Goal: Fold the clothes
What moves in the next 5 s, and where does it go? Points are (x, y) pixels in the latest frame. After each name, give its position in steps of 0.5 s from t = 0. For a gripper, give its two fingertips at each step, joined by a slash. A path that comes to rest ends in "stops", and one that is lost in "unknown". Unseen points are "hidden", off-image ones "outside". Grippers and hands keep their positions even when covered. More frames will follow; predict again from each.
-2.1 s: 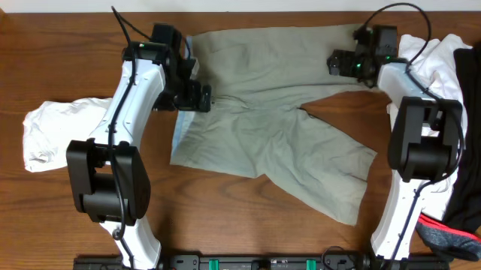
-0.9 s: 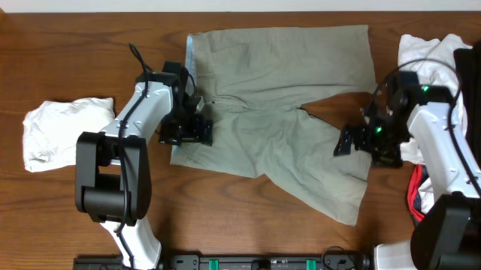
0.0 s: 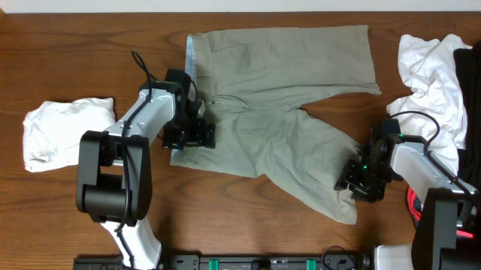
robot's left gripper: (186, 145)/(215, 146) (190, 118)/(218, 120) (192, 115)/(218, 117) (189, 119)/(215, 121) (190, 128)/(212, 129) (198, 133)/(212, 133) (204, 129)/(205, 129) (180, 128)/(181, 128) (175, 123)/(177, 123) (184, 128)/(197, 127) (199, 133)/(210, 132)

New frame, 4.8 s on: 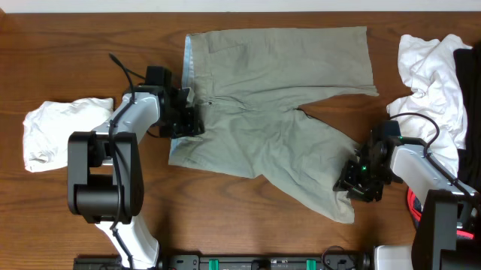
olive green shorts: (274, 110) (274, 110) (274, 110) (274, 111) (274, 111) (274, 111) (274, 111) (274, 105) (280, 103) (289, 106) (289, 106)
robot's left gripper: (192, 131)/(204, 130) (201, 131)/(209, 131) (199, 131)/(207, 128) (198, 130)/(198, 130) (170, 118)/(171, 118) (170, 120)/(170, 120) (171, 120)/(172, 120) (198, 123)/(198, 123) (199, 134)/(199, 134) (206, 132)/(207, 132) (209, 117)/(224, 118)
robot's right gripper: (335, 189)/(346, 195) (335, 189)/(346, 196) (335, 190)/(346, 196) (335, 190)/(346, 196) (335, 190)/(346, 196) (334, 190)/(346, 196) (338, 192)/(342, 194) (344, 174)/(344, 174) (387, 150)/(406, 158) (373, 145)/(383, 149) (358, 155)/(369, 158)

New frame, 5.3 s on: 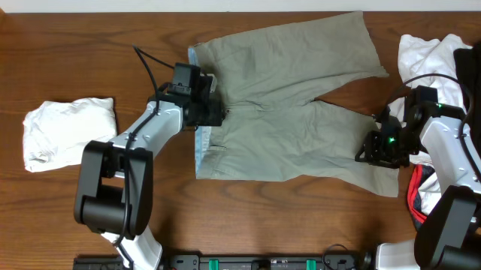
olive green shorts: (289, 106) (289, 106) (292, 105) (292, 105) (288, 107) (283, 109) (279, 110) (271, 113) (267, 113) (264, 114) (259, 117)
robot's left gripper: (211, 113)/(226, 114) (214, 111)/(228, 111) (225, 112)/(238, 110) (233, 110)/(235, 110) (219, 119)/(220, 118) (218, 118)/(219, 118) (215, 121)/(215, 121) (196, 119)/(197, 118) (193, 128)/(193, 128) (181, 128)/(191, 126) (159, 122)/(171, 120)
robot's right gripper: (357, 158)/(368, 161) (357, 158)/(368, 161) (357, 159)/(367, 161) (358, 160)/(367, 163) (358, 155)/(367, 157) (366, 152)/(373, 154) (371, 152)/(378, 155) (366, 144)/(370, 147) (362, 142)/(367, 145) (360, 140)/(366, 144) (375, 129)/(391, 136)

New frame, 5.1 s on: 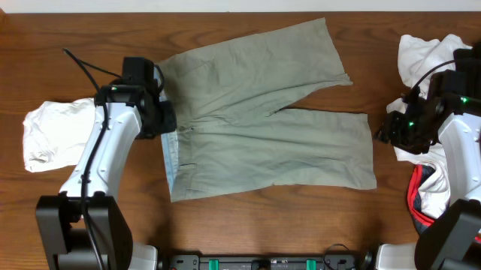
olive green shorts: (259, 117) (259, 117) (259, 117) (260, 117) (259, 119) (259, 118) (263, 133) (264, 128) (265, 120) (257, 119) (250, 117)
robot's left gripper: (159, 125)/(171, 123) (173, 176)/(185, 173) (175, 194)/(189, 190) (187, 193)/(188, 193) (187, 196)/(188, 196) (184, 191)/(184, 191) (174, 196)/(175, 196) (164, 160)/(164, 160) (159, 121)/(159, 120) (152, 106)/(153, 105) (141, 94)/(148, 90)
robot's right gripper: (375, 135)/(392, 142) (361, 161)/(380, 169) (355, 161)/(378, 170) (354, 159)/(374, 167) (355, 166)/(355, 166) (362, 161)/(362, 161) (389, 151)/(389, 151) (398, 135)/(398, 135) (354, 84)/(354, 84) (315, 74)/(343, 77) (325, 86)/(355, 88)

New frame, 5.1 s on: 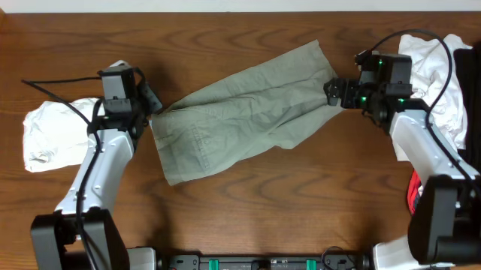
olive green shorts: (248, 117) (248, 117) (248, 117) (248, 115) (247, 115) (247, 115) (249, 117) (250, 126) (247, 134) stops
robot's left gripper: (142, 94)/(149, 90) (162, 122)/(171, 120) (180, 125)/(181, 125) (163, 107)/(165, 106) (163, 108)/(164, 108) (197, 116)/(198, 115) (205, 131)/(206, 131) (197, 142)/(203, 141) (192, 144)/(198, 143) stops
robot's right gripper: (326, 86)/(357, 87) (323, 98)/(353, 95) (322, 100)/(353, 96) (322, 104)/(353, 100) (326, 100)/(347, 97) (326, 100)/(329, 99) (315, 101)/(320, 99) (324, 138)/(324, 138) (323, 132)/(338, 133) (327, 107)/(346, 107) (323, 113)/(343, 111)

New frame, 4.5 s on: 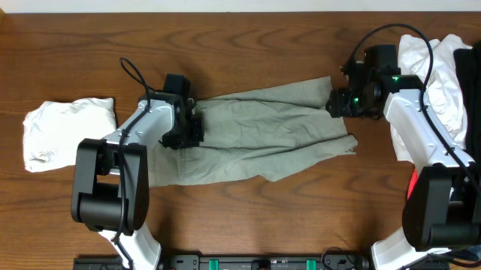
robot's left gripper: (191, 143)/(197, 143) (191, 143)/(197, 143) (191, 143)/(197, 143) (191, 143)/(197, 143) (191, 143)/(192, 143) (180, 134)/(185, 133) (176, 131)/(184, 130) (174, 130)/(183, 129) (178, 137)/(187, 135) stops
robot's right gripper: (327, 107)/(346, 107) (323, 113)/(343, 111) (325, 108)/(325, 108) (326, 66)/(342, 67) (310, 104)/(339, 102) (309, 138)/(328, 135) (320, 147)/(335, 148) (322, 149)/(346, 154) (353, 127)/(381, 136) (343, 135)/(368, 143) (316, 130)/(332, 132)

